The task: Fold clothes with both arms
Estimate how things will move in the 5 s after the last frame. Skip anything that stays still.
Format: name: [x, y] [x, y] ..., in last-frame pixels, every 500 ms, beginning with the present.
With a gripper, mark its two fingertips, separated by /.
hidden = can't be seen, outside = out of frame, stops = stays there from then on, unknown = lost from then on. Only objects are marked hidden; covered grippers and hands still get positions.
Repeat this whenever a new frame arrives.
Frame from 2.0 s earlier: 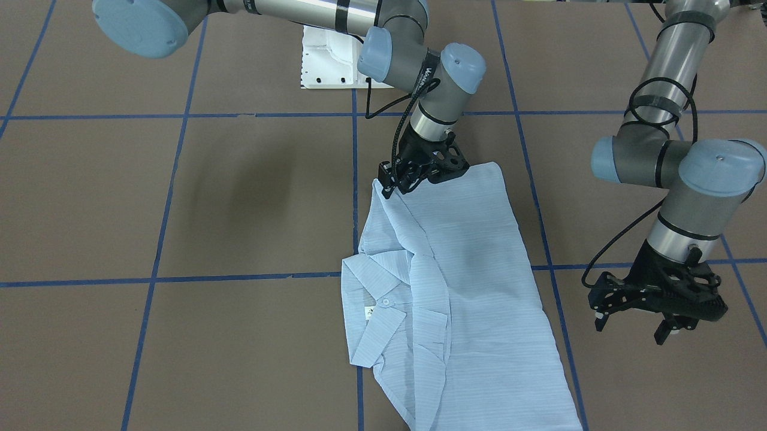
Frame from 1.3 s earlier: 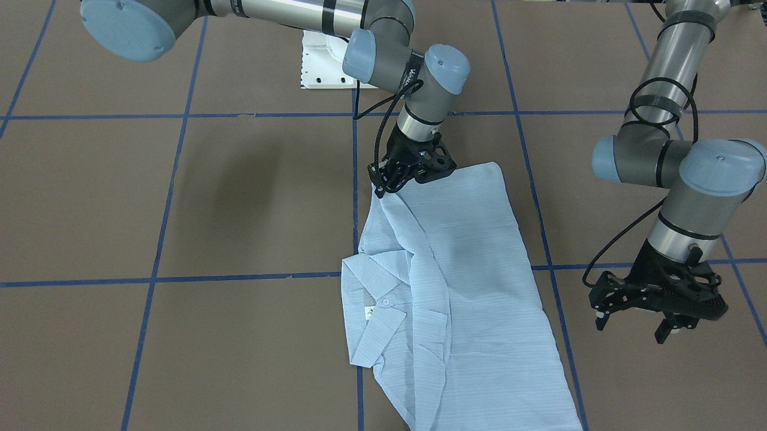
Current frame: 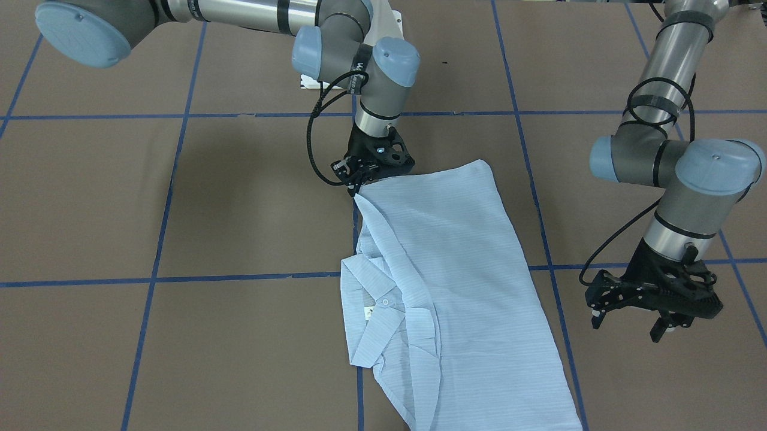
robot's left gripper: [651, 338]/[597, 326] [648, 337]/[594, 325] [647, 336]/[593, 323] [649, 334]/[596, 321] [651, 332]/[598, 319] [651, 331]/[598, 319] [650, 331]/[597, 318] [644, 327]/[592, 313] [619, 286]/[572, 273] [557, 211]/[519, 200] [514, 183]/[480, 179]
robot's right gripper: [353, 194]/[353, 194] [362, 190]/[338, 192] [380, 209]/[337, 212] [406, 231]/[364, 232] [404, 242]/[365, 242] [398, 250]/[360, 250] [366, 279]/[326, 281] [311, 275]/[263, 279] [324, 247]/[273, 252] [328, 224]/[282, 222] [337, 219]/[293, 214]

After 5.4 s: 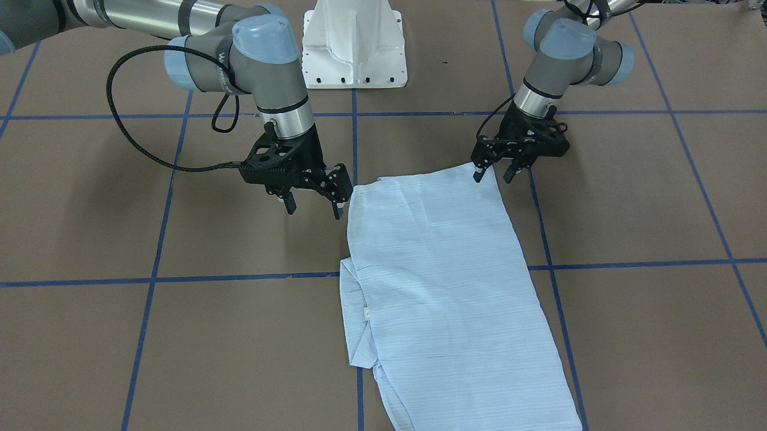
robot's left gripper: [507, 181]/[475, 180] [491, 179]/[472, 178] [490, 178]/[475, 178] [493, 178]/[476, 178] [493, 178]/[476, 178] [483, 177]/[481, 177] [478, 175]/[477, 175] stops
robot's right gripper: [338, 217]/[295, 213] [339, 217]/[296, 213] [340, 215]/[297, 211] [341, 215]/[298, 211] [342, 214]/[299, 210] [351, 206]/[310, 201] [369, 187]/[341, 176] [388, 183]/[368, 170] [392, 184]/[373, 170] stops

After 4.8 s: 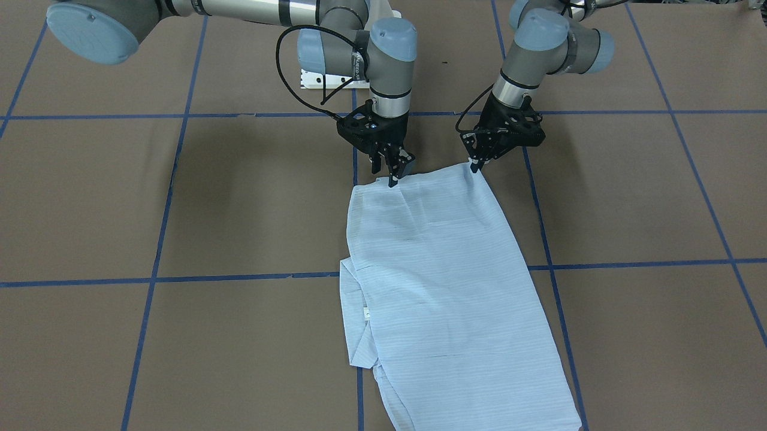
light blue collared shirt: [453, 305] [453, 305] [453, 305] [453, 305] [448, 295] [433, 267] [387, 186] [391, 188] [397, 195] [404, 209] [411, 223]
robot's left gripper: [474, 172]/[474, 172] [474, 172]/[474, 172] [474, 171]/[474, 171] [474, 171]/[474, 171] [464, 159]/[464, 159] [429, 119]/[428, 119] [402, 51]/[402, 51] [409, 43]/[409, 43] [427, 88]/[427, 88] [466, 151]/[466, 151] [498, 192]/[497, 192]
robot's right gripper: [392, 186]/[376, 173] [390, 188]/[375, 176] [389, 190]/[374, 178] [383, 188]/[381, 186] [386, 185]/[386, 185] [353, 141]/[353, 141] [329, 69]/[329, 69] [337, 85]/[337, 85] [355, 132]/[355, 132] [387, 195]/[386, 195] [403, 240]/[403, 240]

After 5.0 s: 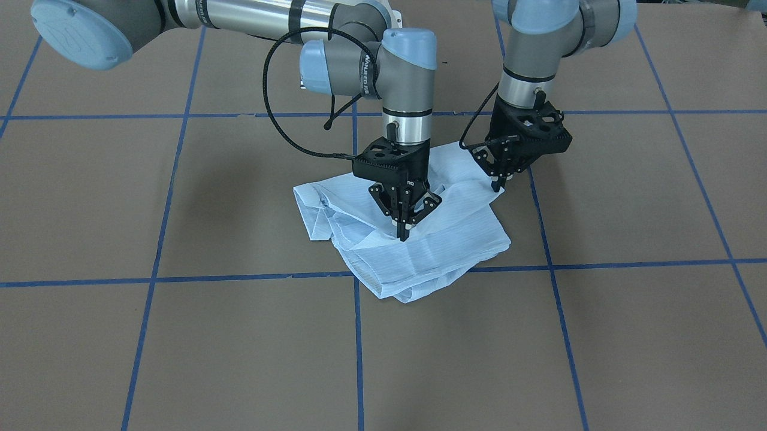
light blue collared shirt: [411, 223] [416, 230] [421, 238] [426, 246] stops
robot's left gripper: [497, 190]/[497, 190] [507, 230]/[507, 230] [521, 260]/[521, 260] [541, 273]/[517, 273] [582, 255]/[535, 244] [674, 213]/[624, 194] outside/[756, 161] outside outside stops
robot's right gripper: [403, 239]/[402, 239] [409, 259]/[409, 259] [410, 271]/[410, 271] [424, 285]/[397, 278] [411, 288]/[361, 275] [252, 292]/[192, 289] [18, 267]/outside outside outside outside outside

